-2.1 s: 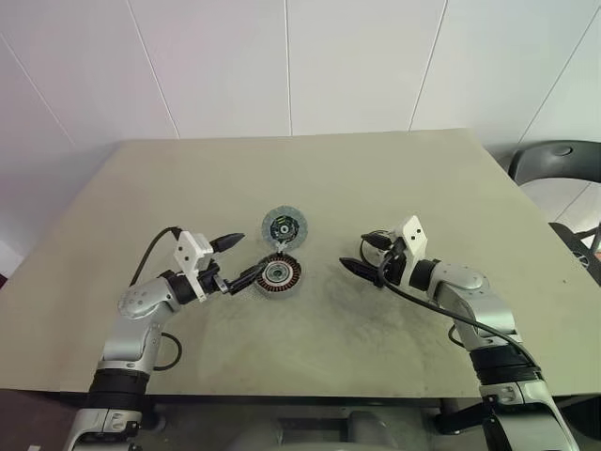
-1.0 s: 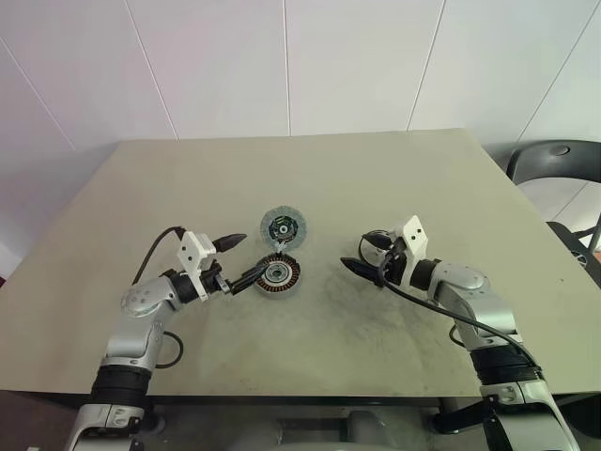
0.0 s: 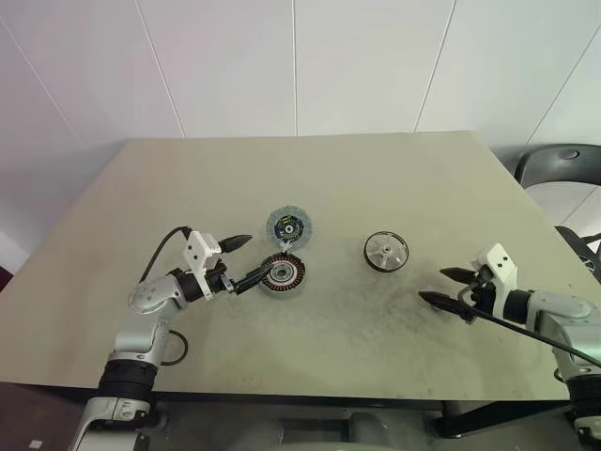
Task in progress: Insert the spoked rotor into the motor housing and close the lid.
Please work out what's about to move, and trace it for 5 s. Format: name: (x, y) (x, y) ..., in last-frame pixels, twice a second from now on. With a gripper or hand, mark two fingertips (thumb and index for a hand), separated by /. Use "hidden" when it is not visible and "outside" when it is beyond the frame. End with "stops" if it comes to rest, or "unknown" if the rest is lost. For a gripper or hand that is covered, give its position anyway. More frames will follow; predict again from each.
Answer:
motor housing with copper coils: (282, 275) (280, 275) (278, 275) (271, 275) (264, 275) (258, 275) (257, 276) (260, 279) (261, 281) (278, 291) (281, 304)
round lid with circuit board: (288, 228) (286, 228) (284, 228) (277, 228) (269, 228) (264, 228) (261, 229) (256, 231) (257, 231) (271, 241) (277, 251)
small metal ring: (437, 306) (433, 304) (430, 302) (423, 298) hidden hidden hidden hidden hidden hidden hidden
spoked rotor: (386, 252) (382, 251) (380, 250) (372, 248) hidden hidden hidden hidden hidden hidden hidden
left gripper: (253, 237)/(273, 266) (254, 238)/(273, 267) (239, 243)/(259, 270) (225, 244)/(248, 270) (221, 239)/(248, 264) (217, 233)/(247, 258) (203, 235)/(233, 259) (201, 240)/(230, 263) (199, 247)/(227, 270) stops
right gripper: (439, 271)/(419, 293) (399, 262)/(384, 293) (323, 244)/(319, 284) (289, 248)/(304, 292) (279, 253)/(303, 297) (269, 256)/(291, 297) (266, 258)/(287, 297) (266, 268)/(280, 292) (267, 271)/(280, 294) (285, 281)/(298, 304) (286, 287)/(303, 319)

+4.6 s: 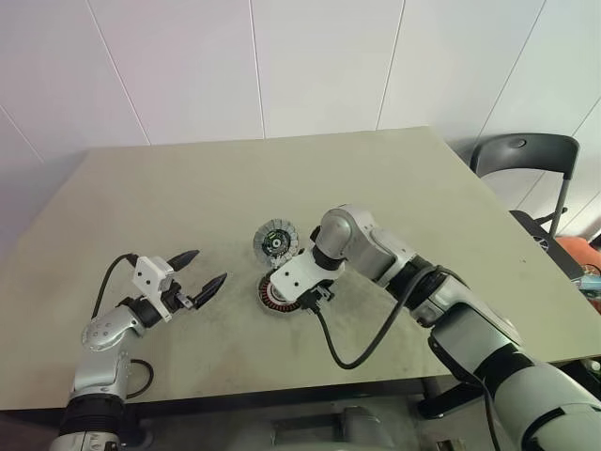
motor housing with copper coils: (281, 293) (281, 306) (282, 316) stops
round lid with circuit board: (276, 242) (277, 253) (278, 261) (281, 262) (285, 261) (285, 261) (285, 262) (285, 263) (283, 264) stops
small metal ring: hidden hidden hidden hidden (414, 293) (415, 295) (415, 295) (354, 270) (216, 211) (154, 179) (154, 178)
left gripper: (199, 251)/(227, 273) (200, 249)/(228, 272) (202, 247)/(230, 270) (207, 245)/(235, 268) (217, 244)/(244, 268) (224, 242)/(249, 266) (228, 237)/(254, 262) (230, 234)/(256, 260) stops
right gripper: (288, 284)/(301, 307) (286, 287)/(304, 322) (279, 286)/(299, 329) (276, 260)/(286, 302) (349, 233)/(337, 263) (405, 249)/(390, 276) (415, 268)/(400, 295) (418, 285)/(407, 304) (409, 294)/(407, 300) (404, 292)/(402, 300) (393, 292)/(391, 299)

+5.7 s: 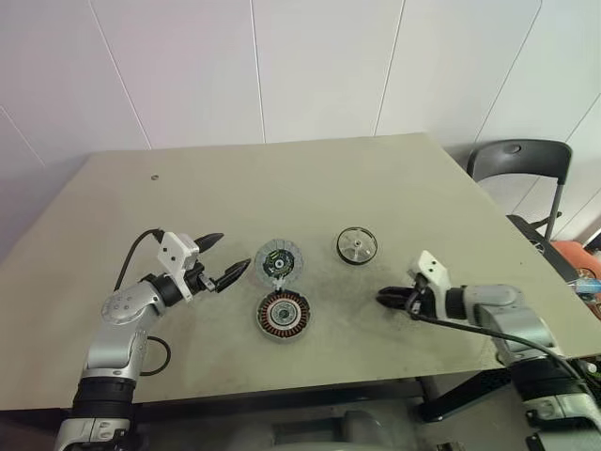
left gripper: (224, 234)/(251, 259) (220, 232)/(247, 258) (213, 233)/(241, 257) (210, 235)/(238, 258) (209, 235)/(238, 260) (209, 236)/(238, 260) stops
right gripper: (378, 291)/(376, 298) (355, 274)/(352, 281) (341, 267)/(338, 274) (325, 257)/(322, 264) (309, 242)/(306, 249) (302, 237)/(300, 244) (304, 238)/(301, 244) (326, 237)/(318, 252) (342, 235)/(328, 259) (350, 249)/(336, 277) (338, 260)/(327, 288)
hand on the left: outside outside outside outside (201, 163)/(196, 160) (174, 168)/(171, 164) (244, 183)/(240, 183) (253, 216)/(244, 216) (454, 209)/(445, 205) outside outside
hand on the right: outside outside outside outside (535, 298)/(542, 312) (534, 300)/(540, 312) (535, 301)/(540, 312) (553, 298)/(560, 308) outside outside outside

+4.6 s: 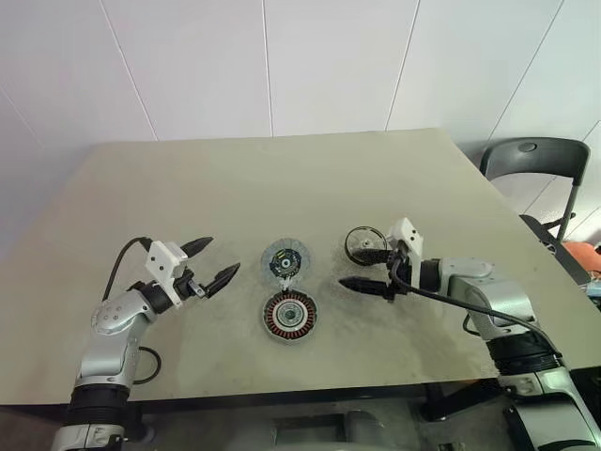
left gripper: (213, 238)/(240, 263) (213, 238)/(240, 263) (211, 239)/(238, 265) (207, 242)/(233, 268) (201, 246)/(227, 272) (187, 260)/(215, 282) (187, 266)/(217, 284) (199, 263)/(227, 280) (201, 264)/(230, 279) (209, 260)/(237, 275) (210, 260)/(237, 275)
right gripper: (351, 253)/(338, 281) (335, 261)/(324, 289) (339, 267)/(328, 294) (343, 269)/(331, 296) (344, 270)/(331, 297) (344, 271)/(332, 297) (343, 271)/(331, 297) (342, 271)/(330, 296) (341, 269)/(328, 294) stops

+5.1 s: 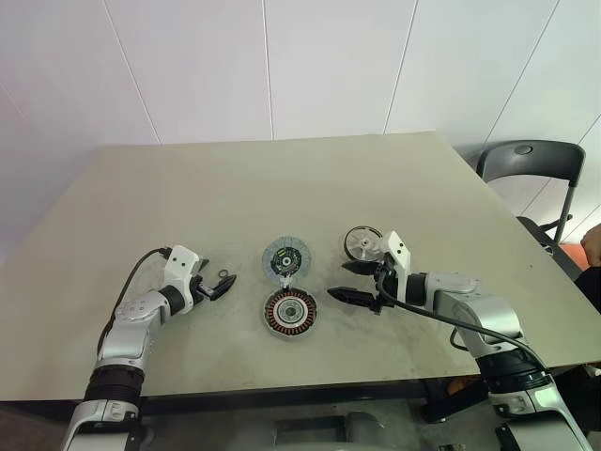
small metal ring: (224, 273) (223, 273) (222, 268) (223, 258) (225, 247) (227, 236) (261, 253) (290, 280) (291, 301) (294, 305) (290, 307)
left gripper: (209, 260)/(237, 275) (218, 265)/(233, 273) (221, 264)/(228, 267) (221, 253)/(228, 257) (223, 242)/(230, 245) (225, 230)/(232, 234) (261, 248)/(266, 253) (293, 273)/(295, 281) (294, 295)/(296, 303) (297, 299)/(299, 307) (292, 296)/(298, 313)
right gripper: (341, 265)/(327, 290) (342, 264)/(327, 289) (343, 263)/(328, 288) (343, 264)/(328, 289) (343, 265)/(328, 290) (343, 266)/(328, 290) (347, 268)/(332, 293) (350, 270)/(335, 296) stops

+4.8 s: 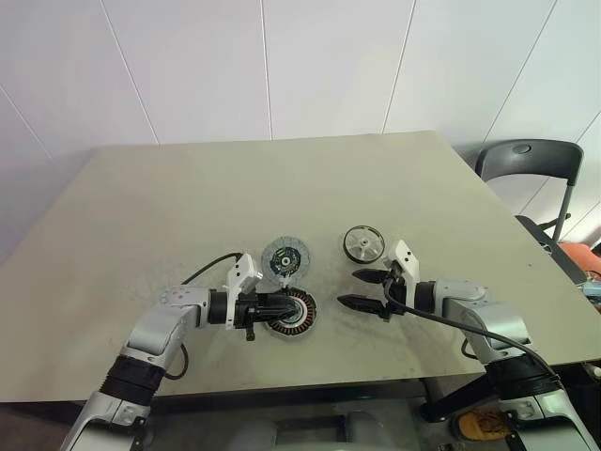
left gripper: (295, 302)/(298, 310) (288, 288)/(299, 317) (289, 274)/(299, 294) (273, 269)/(277, 277) (255, 272)/(257, 276) (249, 274)/(251, 278) (247, 275)/(249, 279) (246, 277)/(248, 281) (248, 291)/(250, 295) stops
right gripper: (352, 273)/(337, 299) (352, 273)/(337, 298) (351, 273)/(336, 298) (328, 259)/(316, 290) (282, 278)/(279, 289) (279, 295)/(278, 301) (278, 304)/(277, 310) (288, 282)/(287, 287) (367, 236)/(360, 242) (371, 237)/(356, 252) (361, 219)/(344, 240)

